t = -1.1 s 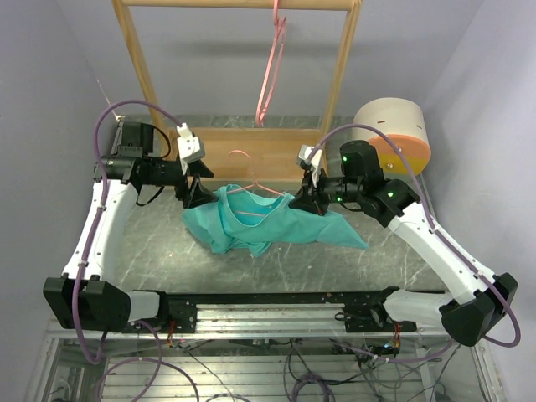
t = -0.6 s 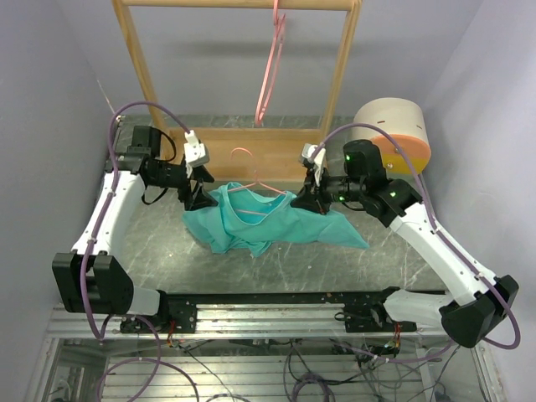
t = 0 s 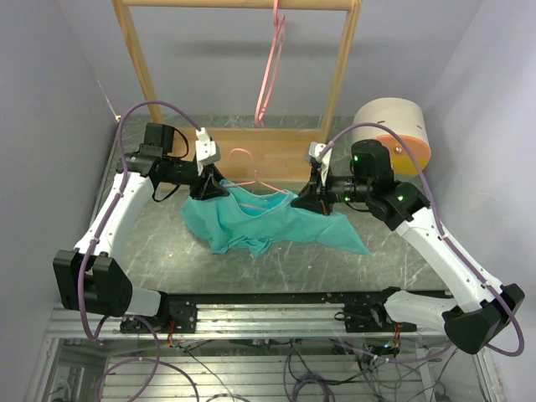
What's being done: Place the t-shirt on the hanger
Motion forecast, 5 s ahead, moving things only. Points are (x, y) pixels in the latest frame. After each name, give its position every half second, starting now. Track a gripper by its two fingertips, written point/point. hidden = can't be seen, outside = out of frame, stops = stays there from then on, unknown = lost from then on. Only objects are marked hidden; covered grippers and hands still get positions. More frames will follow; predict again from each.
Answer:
teal t-shirt: (265, 221) (266, 221) (265, 223) (265, 224) (265, 227) (266, 229) (266, 229) (268, 224) (280, 214) (311, 210) (339, 197)
pink shirt hanger: (255, 191) (261, 187) (262, 190) (262, 192) (260, 197) (260, 198) (261, 197) (264, 191) (279, 177) (319, 161) (359, 129)
robot's left gripper: (228, 184)/(230, 193) (235, 185)/(236, 189) (244, 191)/(244, 191) (241, 191)/(241, 191) (238, 195)/(238, 196) (239, 195)/(239, 195) (239, 195)/(239, 196) (241, 191)/(241, 192) (218, 131)/(228, 158) (197, 100)/(216, 122) (196, 102)/(216, 122)
robot's right gripper: (291, 203)/(292, 202) (294, 201)/(294, 200) (294, 202)/(294, 201) (302, 213)/(308, 200) (305, 212)/(310, 197) (308, 225)/(311, 210) (303, 220)/(306, 205) (301, 216)/(301, 215) (325, 202)/(326, 201) (364, 200)/(365, 199) (385, 165)/(387, 164)

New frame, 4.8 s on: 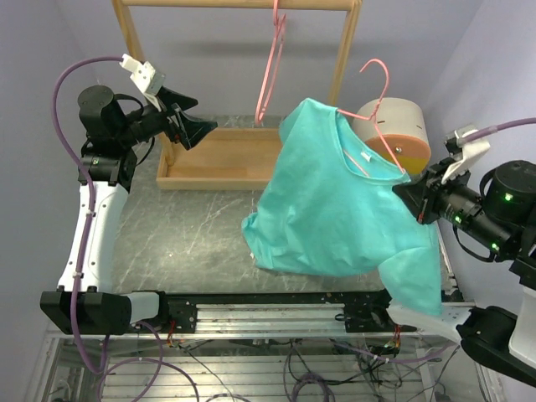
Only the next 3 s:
teal t-shirt: (343, 205) (330, 180) (316, 156) (304, 135) (298, 134) stops
pink shirt hanger: (363, 140) (350, 109) (336, 77) (323, 55) (311, 59) (307, 62) (307, 63)
robot's left gripper: (196, 101)/(216, 121) (198, 108)/(217, 127) (199, 113)/(217, 131) (199, 118)/(217, 136) (198, 121)/(217, 140) (198, 124)/(217, 142) (198, 131)/(217, 149)
robot's right gripper: (394, 185)/(395, 184) (353, 135)/(355, 134) (354, 109)/(355, 108) (337, 89)/(339, 89) (321, 90)/(323, 90) (299, 103)/(333, 100) (343, 118)/(380, 123)

